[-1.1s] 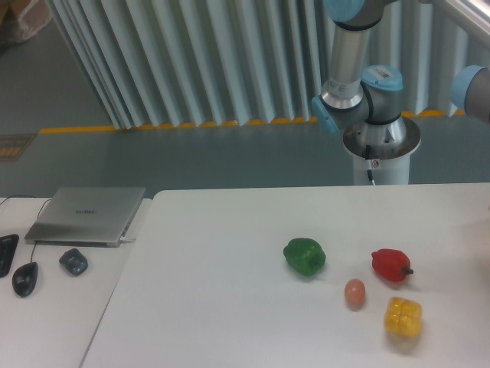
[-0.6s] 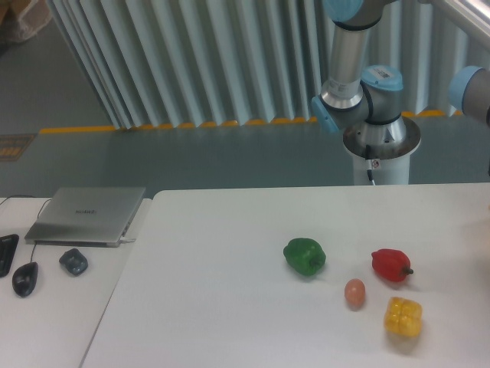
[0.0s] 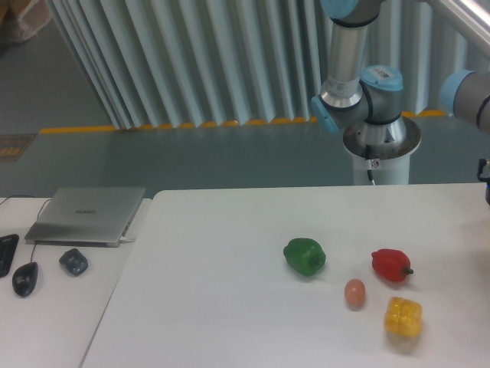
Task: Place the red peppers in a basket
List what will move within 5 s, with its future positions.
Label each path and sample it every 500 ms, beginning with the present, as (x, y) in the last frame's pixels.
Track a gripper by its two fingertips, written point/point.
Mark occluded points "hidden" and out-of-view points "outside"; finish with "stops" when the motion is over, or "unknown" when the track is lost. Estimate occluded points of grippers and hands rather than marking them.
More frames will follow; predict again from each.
gripper: outside outside/(485, 241) outside/(477, 244) (445, 281)/(450, 246) (431, 284)/(441, 250) (412, 288)/(425, 255) (419, 285)/(433, 252) (415, 284)/(430, 251) (412, 285)/(425, 255) (413, 283)/(424, 257) (413, 283)/(421, 260)

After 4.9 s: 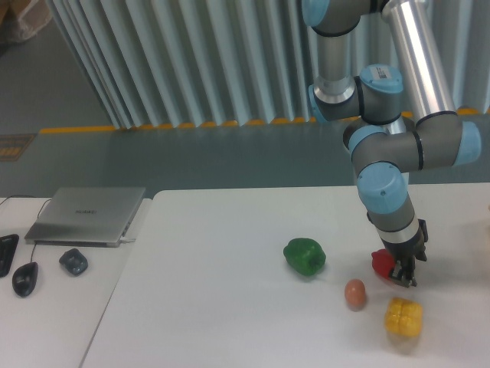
red bell pepper: (391, 265) (391, 265) (388, 266) (390, 263) (419, 245) (456, 233) (485, 219) hidden hidden hidden hidden
gripper: (412, 283)/(421, 260) (415, 279)/(420, 264) (414, 274)/(415, 270) (414, 271)/(414, 271) (445, 247)/(445, 247) (488, 236)/(488, 236) outside outside outside outside outside

